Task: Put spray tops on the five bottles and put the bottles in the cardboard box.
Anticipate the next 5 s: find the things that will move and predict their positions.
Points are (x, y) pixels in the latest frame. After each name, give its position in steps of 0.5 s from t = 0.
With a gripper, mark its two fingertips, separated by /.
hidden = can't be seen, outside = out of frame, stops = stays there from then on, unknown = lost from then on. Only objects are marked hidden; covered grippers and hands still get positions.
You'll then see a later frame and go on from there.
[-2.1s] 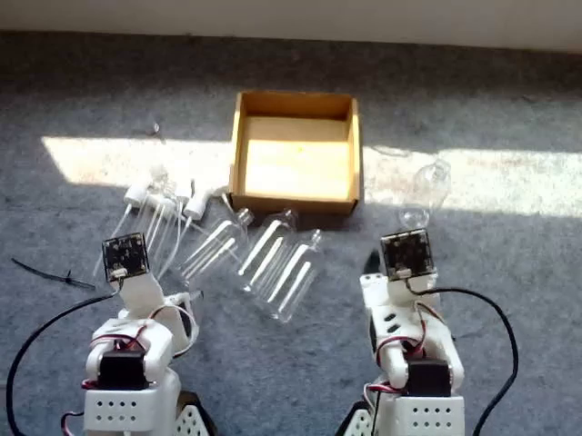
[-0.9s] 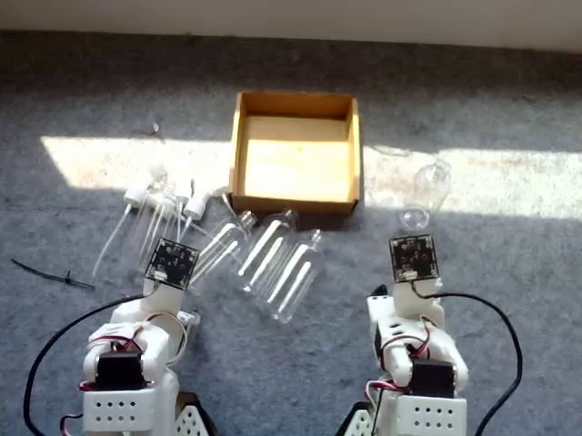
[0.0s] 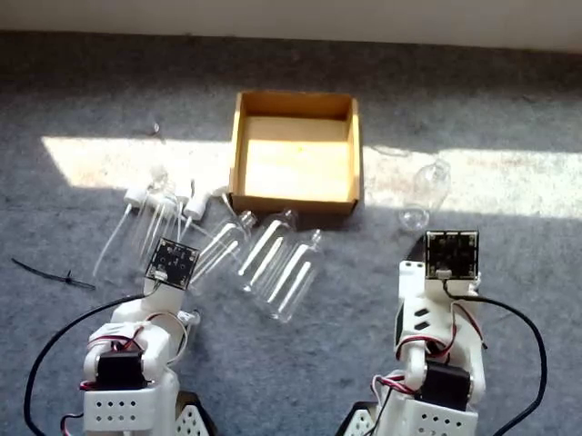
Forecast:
clear plastic bottle: (426, 193) (426, 193) hidden hidden hidden hidden (411, 170) hidden hidden hidden (406, 184)
right gripper: (425, 234)/(461, 238) (406, 209)/(454, 209) (393, 204)/(459, 204) (393, 198)/(462, 198) (396, 191)/(456, 191) (398, 185)/(448, 183) (401, 179)/(441, 176) (373, 162)/(407, 154) (367, 159)/(406, 150) (378, 171)/(423, 162) (383, 185)/(428, 176)

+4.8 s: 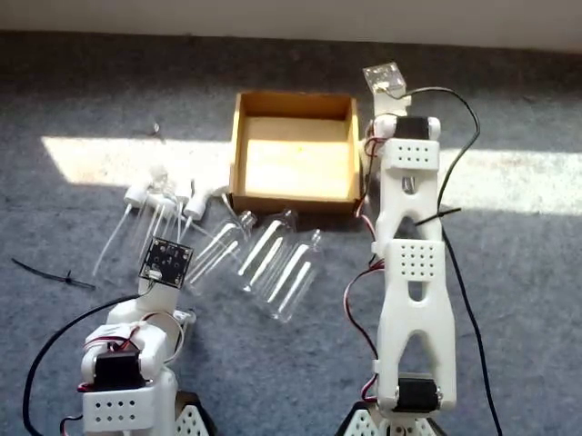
clear plastic bottle: (406, 184) hidden (405, 191) (391, 213) (373, 242) (366, 244) (361, 244) (361, 245) (361, 247) (360, 249) (355, 247)
white spray top: (219, 188) (219, 188) (219, 188) (219, 188) (219, 188) (219, 188) (219, 188) (218, 182) (210, 152) (201, 123) (191, 102)
left gripper: (159, 289)/(184, 295) (159, 287)/(185, 294) (133, 276)/(159, 287) (102, 242)/(133, 257) (157, 169)/(188, 183) (180, 167)/(214, 169) (190, 175)/(225, 171) (195, 175)/(231, 175) (191, 139)/(219, 139) (186, 103)/(208, 103) (173, 73)/(200, 75)
right gripper: (379, 183)/(426, 173) (388, 189)/(431, 180) (386, 183)/(426, 175) (372, 213)/(413, 203) (354, 246)/(395, 235) (346, 252)/(388, 240) (341, 253)/(383, 241) (341, 254)/(383, 241) (340, 256)/(382, 243) (339, 258)/(382, 245) (334, 253)/(377, 240)

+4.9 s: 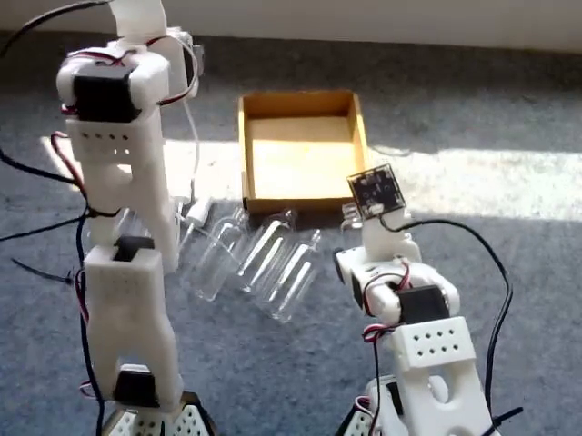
clear plastic bottle: (358, 247) (341, 247) (306, 261) (306, 254) (310, 248) (317, 241) (323, 234) (316, 239) (317, 238) (325, 234) (348, 220)
white spray top: (184, 93) (218, 139) (247, 139) (263, 126) (279, 132) (297, 149) (314, 167) (303, 188) (303, 188) (311, 182) (343, 164)
left gripper: (166, 59)/(190, 61) (202, 127)/(238, 130) (231, 120)/(274, 125) (243, 106)/(291, 111) (260, 112)/(308, 118) (281, 131)/(323, 139) (301, 151)/(339, 160) (288, 164)/(324, 171) (283, 169)/(330, 191) (261, 169)/(321, 201) (173, 176)/(239, 193)
right gripper: (337, 254)/(381, 242) (319, 249)/(363, 234) (280, 271)/(316, 242) (282, 261)/(321, 234) (285, 250)/(326, 223) (289, 239)/(332, 211) (293, 227)/(337, 199) (287, 229)/(329, 201) (289, 228)/(332, 201) (297, 223)/(342, 197) (320, 201)/(366, 184)

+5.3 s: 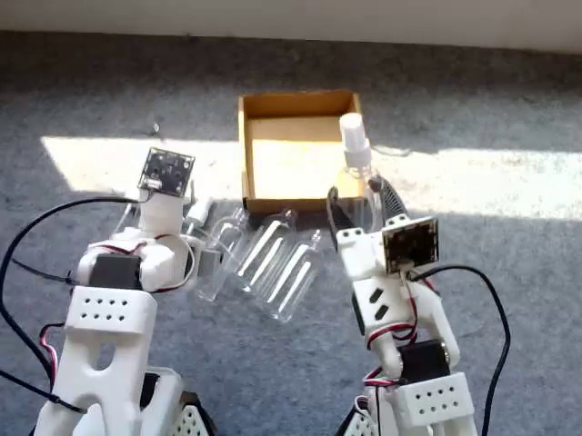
clear plastic bottle: (359, 206) (355, 119) (326, 88) (332, 79) (337, 75) (348, 71) (353, 71) (357, 70) (360, 72) (362, 74) hidden
white spray top: (357, 150) (356, 61) (326, 42) (332, 37) (340, 35) (353, 33) (357, 33) (361, 34) hidden hidden hidden
cardboard box: (305, 151) (305, 151) (305, 151) (306, 149) (310, 145) (312, 142) (313, 140) stops
left gripper: (155, 236)/(214, 247) (169, 267)/(220, 287) (166, 265)/(216, 284) (166, 265)/(216, 284) (166, 265)/(216, 284) (166, 264)/(217, 283) (166, 262)/(217, 280) stops
right gripper: (332, 189)/(377, 176) (326, 104)/(376, 97) (305, 81)/(346, 75) (311, 82)/(352, 74) (318, 81)/(357, 74) (328, 79)/(368, 74) (333, 79)/(373, 75) (337, 78)/(377, 76) (341, 76)/(380, 74) (343, 81)/(381, 77) (344, 80)/(383, 74)

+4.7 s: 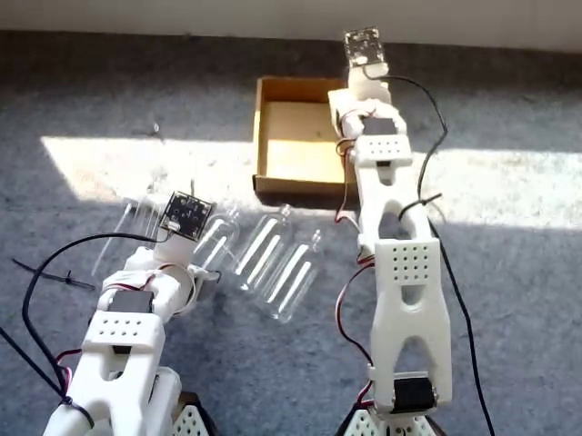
clear plastic bottle: hidden hidden (364, 54) hidden hidden (341, 84) (354, 61) (367, 38) (373, 31) (353, 56) (397, 31)
white spray top: hidden hidden (356, 20) hidden hidden (331, 56) hidden hidden hidden (344, 14) hidden
cardboard box: (316, 137) (316, 137) (316, 137) (316, 137) (317, 135) (320, 130) (323, 130) (326, 131) stops
left gripper: (166, 260)/(217, 277) (166, 260)/(217, 277) (166, 260)/(217, 277) (166, 260)/(217, 277) (167, 261)/(213, 277) (167, 261)/(204, 273) stops
right gripper: (343, 88)/(380, 82) (345, 74)/(384, 68) (350, 84)/(390, 79) (352, 119)/(391, 112) (341, 122)/(379, 112) (328, 103)/(365, 93) (338, 69)/(377, 58) (348, 36)/(390, 24) (353, 20)/(396, 8) (331, 44)/(375, 35) (372, 23)/(418, 20)

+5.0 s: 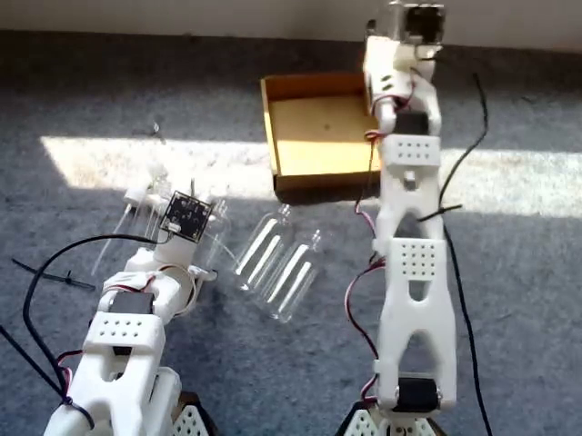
clear plastic bottle: (397, 31) hidden hidden (451, 158) (422, 194) (407, 223) stops
white spray top: hidden hidden hidden (457, 82) (432, 132) (417, 172) stops
cardboard box: (328, 131) (328, 131) (328, 131) (328, 131) (328, 131) (328, 131) (327, 133) (315, 144) (307, 147) (300, 147) (296, 148)
left gripper: (167, 260)/(204, 272) (167, 260)/(204, 272) (167, 260)/(204, 272) (167, 260)/(204, 272) (209, 193)/(243, 203) (250, 133)/(283, 139) (253, 161)/(278, 166) (239, 166)/(255, 169) (229, 170)/(243, 174) (221, 176)/(236, 179) (206, 161)/(222, 163)
right gripper: (372, 23)/(418, 20) (424, 0)/(495, 0) (422, 82)/(493, 75) (413, 154)/(478, 144) (393, 190)/(446, 183) (382, 219)/(427, 215) stops

